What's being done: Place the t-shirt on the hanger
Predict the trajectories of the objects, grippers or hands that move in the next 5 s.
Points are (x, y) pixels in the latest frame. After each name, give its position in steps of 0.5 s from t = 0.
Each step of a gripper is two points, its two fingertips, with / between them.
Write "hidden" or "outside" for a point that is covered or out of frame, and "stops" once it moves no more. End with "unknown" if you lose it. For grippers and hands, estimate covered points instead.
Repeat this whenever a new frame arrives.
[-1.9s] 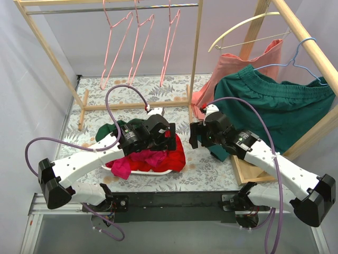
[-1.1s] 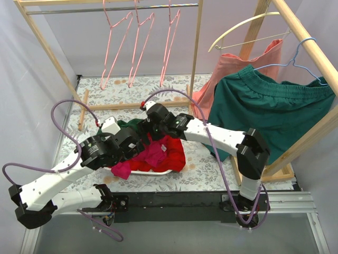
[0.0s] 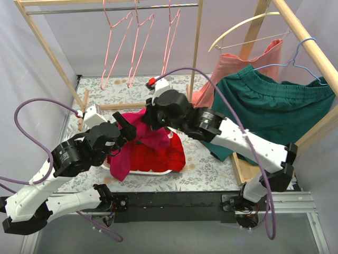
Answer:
magenta t-shirt: (137, 140) (180, 112) (213, 103) (205, 117) (197, 130) (188, 142) (179, 153) (173, 158) (172, 158) (169, 156) (167, 156)
white laundry basket with red and green clothes: (140, 148) (140, 148) (140, 148) (130, 148) (104, 148) (97, 148) stops
robot's left gripper: (117, 137)/(135, 127) (131, 130)/(149, 122) (169, 140)/(187, 138) (184, 145)/(201, 143) (148, 147)/(164, 139) (139, 144)/(155, 136) (142, 147)/(158, 141) (166, 175)/(175, 176) (174, 179)/(180, 180) (158, 168)/(158, 168) (145, 169)/(145, 169)
robot's right gripper: (144, 117)/(144, 117) (180, 94)/(180, 94) (234, 83)/(234, 83) (210, 103)/(210, 103) (200, 113)/(200, 113) (172, 126)/(179, 123) (189, 151)/(200, 148) (200, 161)/(209, 161) (197, 161)/(207, 160) (192, 161)/(202, 160) (185, 162)/(192, 161)

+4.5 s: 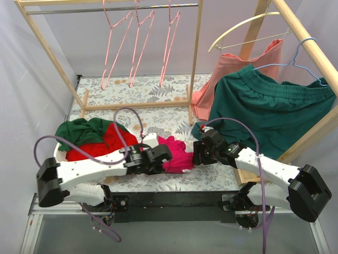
magenta t-shirt: (169, 156) (167, 156) (166, 156) (169, 130) (172, 105) (165, 146) (162, 158) stops
robot's left gripper: (160, 169)/(160, 169) (145, 170)/(145, 170) (146, 165)/(146, 165) (141, 126)/(141, 126) (134, 71)/(134, 71) (145, 159)/(146, 159) (150, 141)/(163, 142) (154, 52)/(174, 49) (160, 44)/(171, 42) (164, 52)/(171, 52) (167, 53)/(168, 53)
robot's right gripper: (193, 161)/(203, 160) (185, 162)/(193, 161) (186, 163)/(187, 163) (188, 96)/(188, 96) (203, 61)/(203, 61) (193, 151)/(193, 151) (190, 155)/(190, 155) (189, 156)/(189, 156) (188, 156)/(188, 156) stops

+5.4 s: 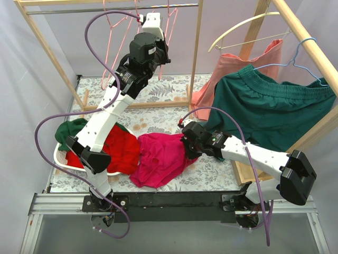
magenta t-shirt: (162, 158) (162, 158) (162, 157) (166, 156) (169, 153) (170, 152) (170, 152) (170, 152) (172, 146) (174, 139) (175, 143)
pink wire hanger: (167, 38) (163, 38) (153, 69) (144, 117) (147, 138) (148, 143) (149, 141) (148, 140) (150, 134) (156, 128) (161, 135)
robot's left gripper: (167, 46)/(167, 46) (163, 48)/(163, 48) (148, 80)/(148, 80) (133, 129)/(133, 129) (136, 146)/(136, 146) (137, 151)/(137, 151) (138, 149)/(138, 149) (137, 148)/(137, 149) (140, 144)/(140, 144) (147, 134)/(147, 134) (156, 144)/(156, 144)
robot's right gripper: (186, 155)/(186, 155) (186, 155)/(186, 155) (185, 152)/(185, 152) (185, 135)/(185, 135) (187, 127)/(187, 127) (185, 124)/(185, 124) (188, 125)/(188, 125) (189, 127)/(189, 127) (175, 119)/(175, 119) (166, 107)/(166, 107) (172, 119)/(181, 118)

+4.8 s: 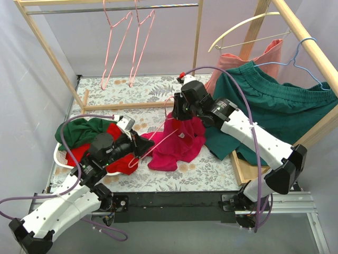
pink wire hanger: (161, 133) (163, 137) (163, 138) (162, 139) (162, 139) (162, 138) (162, 137) (159, 129) (161, 131) (171, 139) (177, 140)
robot's left gripper: (154, 141)/(154, 141) (157, 144)/(157, 144) (158, 145)/(158, 145) (156, 148)/(156, 148) (156, 147)/(156, 147) (156, 147)/(156, 147) (156, 146)/(156, 147) (152, 140)/(152, 140) (155, 139)/(155, 139) (170, 150)/(170, 151) (175, 148)/(175, 148)
robot's right gripper: (172, 115)/(175, 114) (173, 118)/(184, 117) (174, 117)/(186, 114) (175, 110)/(186, 108) (188, 130)/(197, 127) (186, 130)/(195, 127) (189, 128)/(189, 128) (159, 126)/(159, 126) (183, 162)/(183, 162) (194, 163)/(198, 162) (178, 122)/(188, 120)

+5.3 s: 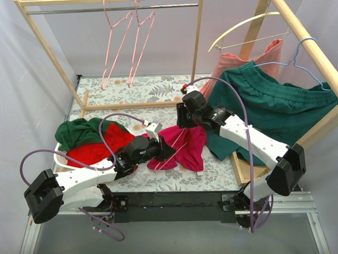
magenta t-shirt: (178, 147) (180, 147) (179, 147) (178, 147) (178, 147) (178, 147) (178, 147) (177, 145) (175, 144) (172, 140) (168, 127)
pink wire hanger: (179, 140) (186, 141) (189, 142) (191, 143) (189, 142) (190, 140) (190, 140) (187, 131) (181, 121) (177, 113) (171, 102)
robot's left gripper: (176, 150)/(176, 150) (170, 147)/(180, 148) (176, 160)/(184, 160) (183, 160)/(188, 160) (179, 160)/(184, 160) (175, 160)/(182, 160) (180, 159)/(185, 159) (176, 157)/(176, 157) (163, 164)/(163, 164) (169, 149)/(169, 149) (169, 129)/(169, 129)
robot's right gripper: (178, 123)/(186, 121) (189, 128)/(190, 128) (190, 127)/(191, 127) (192, 128)/(193, 128) (191, 128)/(192, 128) (191, 126)/(192, 125) (192, 125)/(193, 125) (189, 116)/(190, 116) (185, 101)/(186, 101) (176, 103)/(177, 102) (176, 78)/(177, 78)

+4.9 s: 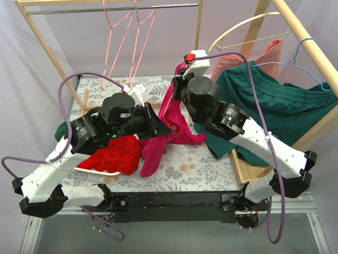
magenta t-shirt: (168, 126) (166, 136) (167, 141) (166, 144) (165, 146) (165, 144) (165, 141) (165, 137) (164, 132) (164, 126) (165, 118)
pink wire hanger: (171, 101) (170, 108) (173, 113) (171, 115) (167, 116) (167, 114) (166, 113) (164, 110) (162, 108) (161, 103) (160, 95)
robot's left gripper: (171, 131)/(171, 131) (158, 134)/(158, 134) (158, 151)/(159, 151) (161, 145)/(162, 145) (159, 141)/(170, 139) (154, 146)/(161, 146) (160, 144)/(160, 144) (154, 139)/(155, 139) (150, 129)/(150, 130) (143, 129)/(144, 129) (143, 118)/(143, 118)
robot's right gripper: (176, 77)/(176, 77) (171, 87)/(172, 86) (175, 93)/(176, 92) (166, 106)/(167, 106) (164, 107)/(165, 107) (166, 98)/(167, 98) (166, 98)/(167, 98) (161, 98)/(163, 97) (159, 98)/(171, 91) (179, 95)/(189, 94) (179, 67)/(179, 67)

